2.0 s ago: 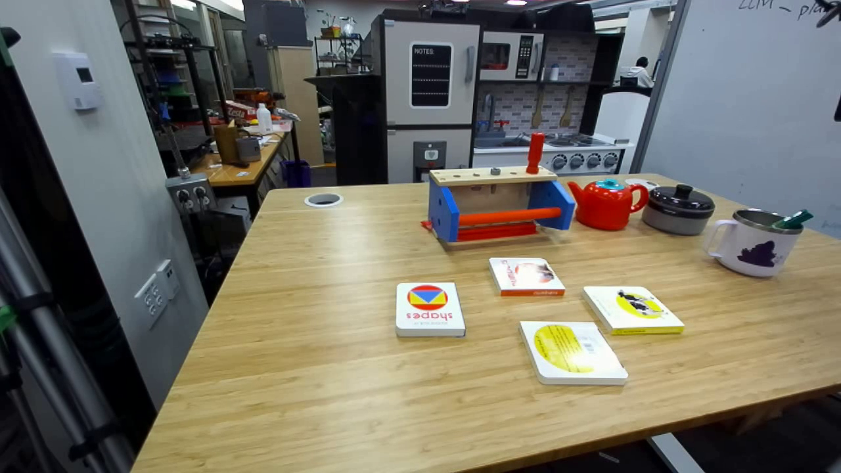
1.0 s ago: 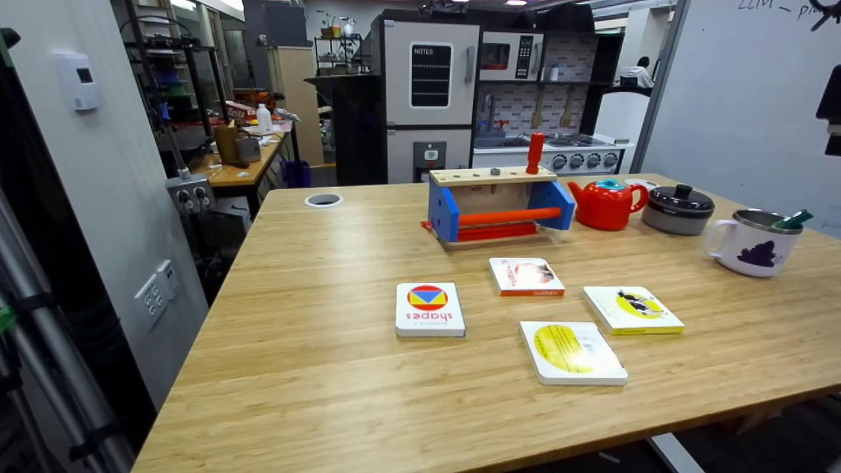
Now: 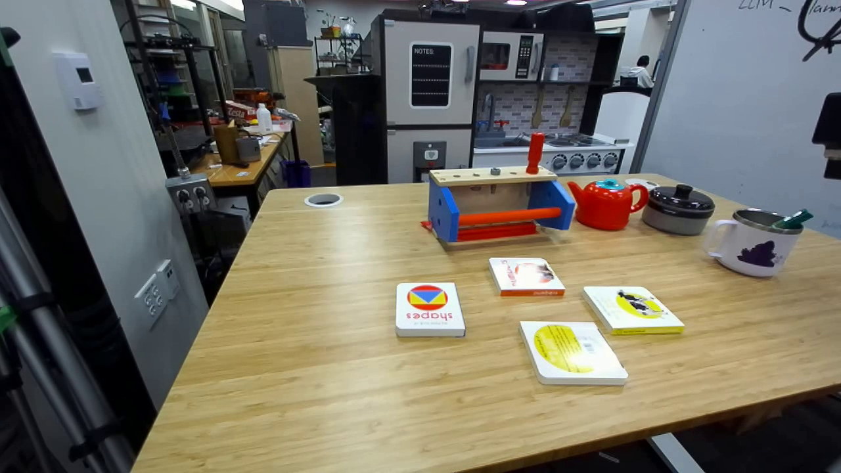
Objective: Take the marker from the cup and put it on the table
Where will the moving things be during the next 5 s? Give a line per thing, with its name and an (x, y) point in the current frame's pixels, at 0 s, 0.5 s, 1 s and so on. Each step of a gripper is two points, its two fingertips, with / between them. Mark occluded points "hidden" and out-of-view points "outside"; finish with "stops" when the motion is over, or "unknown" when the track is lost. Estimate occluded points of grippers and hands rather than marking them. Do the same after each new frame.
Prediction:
gripper: outside/(840, 181) outside/(820, 189) outside/(809, 189) outside/(809, 190) outside/(810, 195) outside/(791, 203) (837, 203)/(784, 211) (834, 207)/(781, 213) (831, 211)/(779, 217) stops

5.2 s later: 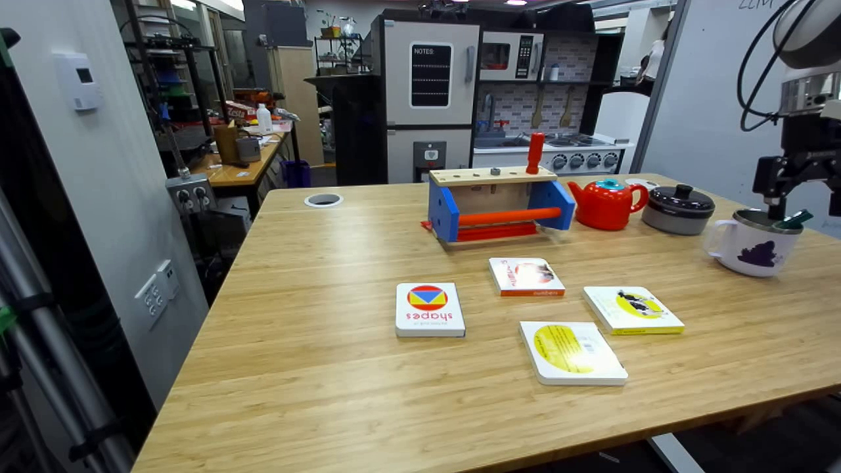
green marker: (773, 234) (773, 234) (773, 234) (773, 234) (773, 234) (769, 233) (764, 230) (761, 222) (760, 212) (768, 206) (771, 196)
gripper: (834, 215)/(779, 220) (834, 216)/(779, 221) (835, 219)/(780, 224) (835, 219)/(780, 224) (833, 220)/(781, 225) (814, 225)/(790, 228) (803, 221)/(791, 222) (802, 220)/(790, 221) (801, 205)/(790, 206) (814, 196)/(804, 198) (818, 183)/(808, 186)

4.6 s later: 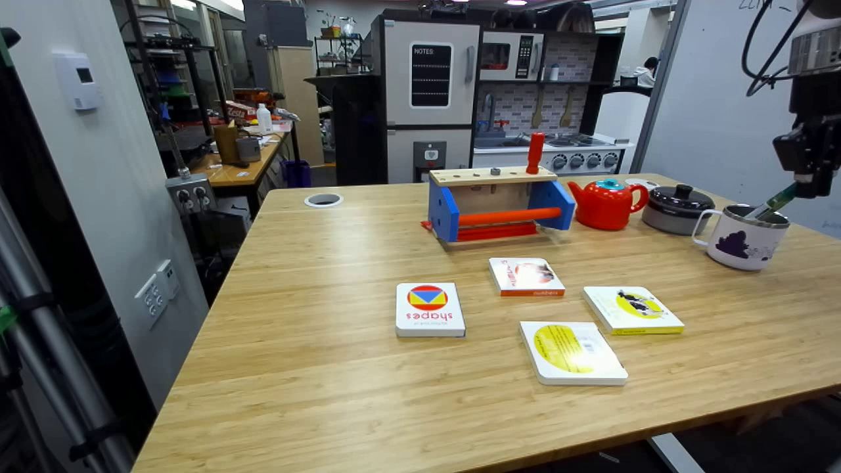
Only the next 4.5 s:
green marker: (770, 205) (771, 194) (768, 184) (763, 184) (750, 228) (732, 259) (724, 273) stops
gripper: (817, 195)/(806, 197) (817, 180)/(807, 183) (814, 168)/(804, 170) (809, 160)/(798, 162) (785, 184)/(777, 188) (790, 192)/(784, 195) (799, 189)/(782, 199) stops

